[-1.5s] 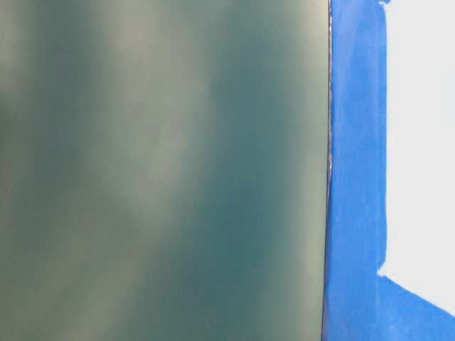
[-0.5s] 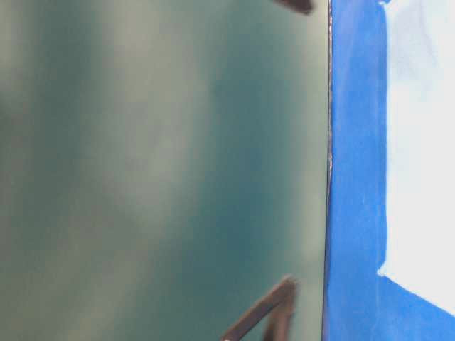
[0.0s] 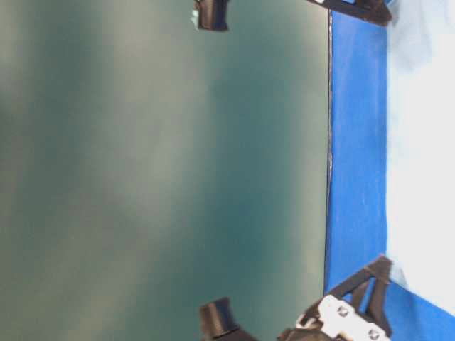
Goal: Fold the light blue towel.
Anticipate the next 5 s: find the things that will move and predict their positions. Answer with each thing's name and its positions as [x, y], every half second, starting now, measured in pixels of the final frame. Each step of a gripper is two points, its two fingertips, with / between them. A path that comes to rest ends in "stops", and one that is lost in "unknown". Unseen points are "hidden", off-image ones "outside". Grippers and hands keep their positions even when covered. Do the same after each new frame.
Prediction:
light blue towel: [424, 146] [416, 146] [408, 147] [411, 150] [427, 154] [444, 159] [451, 160] stops
left gripper: [382, 256]/[390, 262] [366, 258]/[373, 264] [350, 261]/[356, 266] [341, 262]/[346, 267] outside outside outside outside [454, 321]/[454, 334] [417, 301]/[439, 315] [414, 296]/[438, 309]
right gripper: [385, 25]/[391, 19] [367, 24]/[373, 18] [349, 23]/[355, 17] [338, 22]/[344, 16] outside outside outside outside outside outside outside

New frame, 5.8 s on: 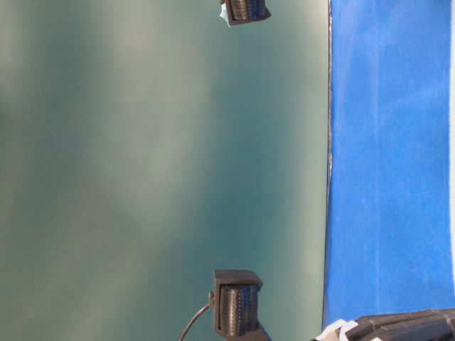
light blue towel: [453, 160] [423, 163] [395, 166] [380, 140] [380, 78] [374, 37] hidden [416, 87] [416, 95] [416, 108] [417, 119]
left gripper: [454, 311]/[454, 318] [399, 306]/[403, 314] [332, 310]/[338, 320] [292, 247]/[301, 257] [286, 97]/[298, 104] [274, 8]/[289, 12] outside [454, 114]/[454, 124] [454, 140]/[454, 151] [445, 198]/[454, 222] [428, 267]/[454, 309]
right gripper: outside outside outside outside [243, 63]/[248, 56] [237, 66]/[242, 61] outside [318, 128]/[323, 123] [319, 137]/[324, 132] [312, 134]/[317, 129] [298, 118]/[304, 112]

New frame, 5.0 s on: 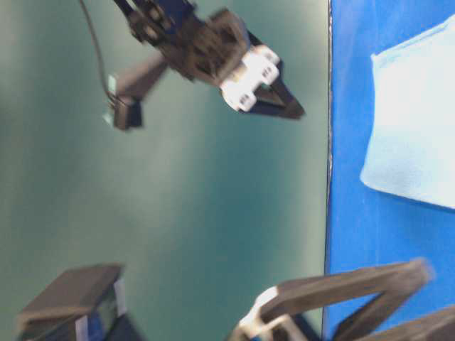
light blue towel: [417, 119] [417, 119] [417, 119] [417, 119] [417, 119] [417, 119] [416, 119] [409, 116] [398, 110] [406, 108] [424, 102]
left gripper: [429, 267]/[454, 309] [307, 297]/[330, 329] [226, 316]/[236, 337] [266, 252]/[273, 265] [311, 195]/[317, 201] [361, 181]/[367, 186] [374, 180]/[380, 185] [356, 178]/[362, 183] [323, 173]/[330, 177] [342, 174]/[350, 179] [401, 181]/[408, 188]
right gripper: [299, 119]/[304, 113] outside outside outside [322, 53]/[327, 47] [367, 77]/[372, 71] [380, 79]/[384, 72] [364, 76]/[368, 70] [337, 69]/[342, 63] [357, 54]/[362, 48] [387, 33]/[394, 26]

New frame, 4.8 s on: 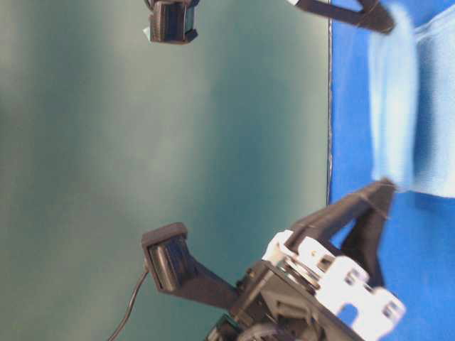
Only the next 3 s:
light blue towel: [419, 103] [431, 99] [438, 97] stops
left gripper: [386, 180]/[395, 186] [429, 183]/[432, 191] [454, 189]/[454, 202] [435, 196]/[452, 212] [339, 241]/[369, 263] [247, 299]/[263, 332] outside

